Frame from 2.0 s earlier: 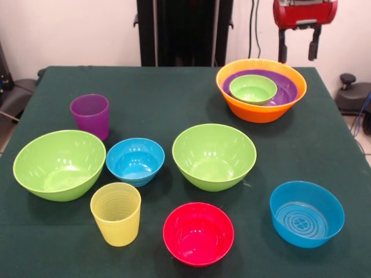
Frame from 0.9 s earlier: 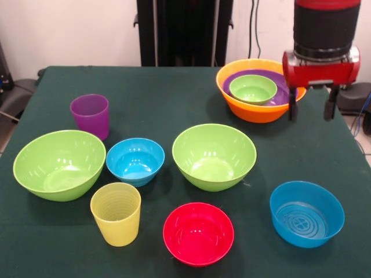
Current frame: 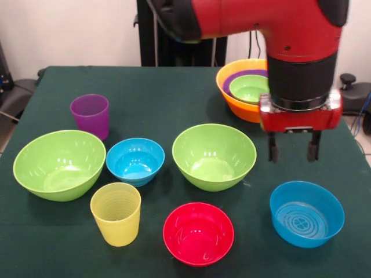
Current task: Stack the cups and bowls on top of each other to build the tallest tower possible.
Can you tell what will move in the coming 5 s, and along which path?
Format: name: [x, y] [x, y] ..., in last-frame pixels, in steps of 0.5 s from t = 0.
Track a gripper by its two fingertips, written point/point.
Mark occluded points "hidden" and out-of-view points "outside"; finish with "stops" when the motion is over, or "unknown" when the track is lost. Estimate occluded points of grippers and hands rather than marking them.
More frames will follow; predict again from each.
gripper: [312, 162]/[284, 162] [272, 151]/[243, 151] [242, 146]/[212, 146] [231, 148]/[203, 148] [237, 142]/[211, 143] [241, 128]/[215, 129] [249, 127]/[223, 128] [274, 129]/[248, 131] [288, 142]/[261, 144] [286, 152]/[260, 155] [287, 155]/[261, 158]

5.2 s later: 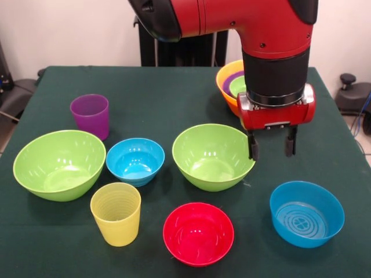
medium green bowl: [214, 157] [214, 157] [214, 157] [214, 157] [214, 157] [214, 156] [209, 157] [203, 159] stops
gripper: [287, 156]/[261, 159] [286, 157]/[260, 160] [282, 157]/[256, 159] [279, 157]/[253, 159] [262, 170]/[236, 172] [236, 182]/[224, 183] [237, 190]/[237, 190] [248, 180]/[245, 181] [268, 171]/[244, 175] [267, 160]/[244, 163] [258, 165]/[236, 169]

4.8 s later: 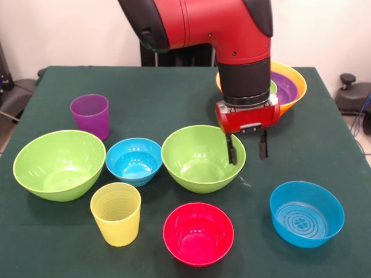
medium green bowl: [203, 159] [210, 159] [207, 163] [214, 142] [229, 99] [237, 60] [234, 31] [227, 31] [225, 32] [229, 32] [241, 31]
gripper: [262, 158]/[240, 162] [253, 173]/[239, 175] [249, 173]/[240, 175] [251, 151]/[251, 151] [274, 104]/[274, 104] [291, 62]/[291, 62] [289, 30]/[289, 30] [276, 31]/[276, 31] [270, 33]/[270, 33] [270, 32]/[270, 32] [281, 33]/[281, 33]

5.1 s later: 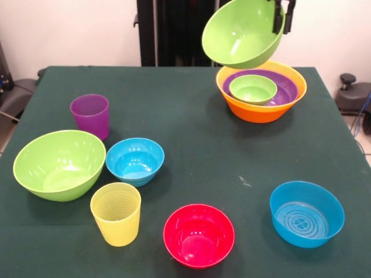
medium green bowl: [243, 31] [253, 25] [261, 76] [257, 76] stops
gripper: [283, 33]/[283, 33] [293, 25]/[293, 25] [299, 19]/[277, 19] [309, 17]/[287, 17] [319, 21]/[297, 21] [321, 48]/[296, 48] [325, 74]/[298, 73] [344, 93]/[315, 93] [282, 121]/[251, 119] [158, 152]/[131, 147] [107, 162]/[81, 157]

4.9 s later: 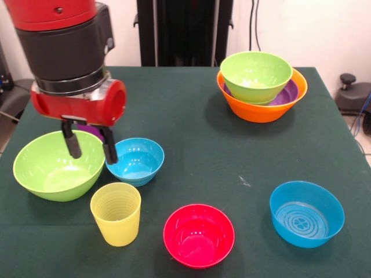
gripper: [107, 162]/[81, 157] [103, 159]/[77, 155] [108, 130]/[81, 126] [112, 107]/[86, 104] [101, 111]/[78, 108] [108, 115]/[85, 112] [120, 109]/[99, 108] [129, 101]/[109, 100] [124, 101]/[104, 100] [110, 98]/[91, 97] [113, 105]/[94, 104]

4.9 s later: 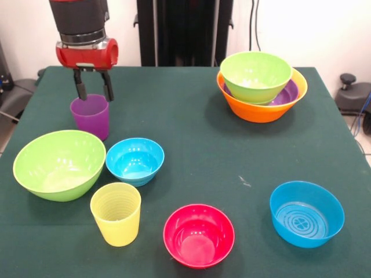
purple cup: [91, 117] [92, 117] [107, 122] [102, 125] [96, 129] [106, 125] [119, 98] [128, 80] [155, 45] [204, 23] [234, 17]
large green bowl: [60, 165] [60, 165] [60, 165] [55, 169] [49, 173] [46, 175] stops
gripper: [108, 99]/[89, 98] [123, 112]/[104, 112] [142, 129]/[124, 129] [141, 130]/[123, 131] [116, 143]/[109, 144] [118, 136]/[116, 136] [136, 101]/[136, 101] [145, 78]/[145, 78] [176, 36]/[176, 36] [230, 8]/[230, 8] [259, 4]/[259, 4]

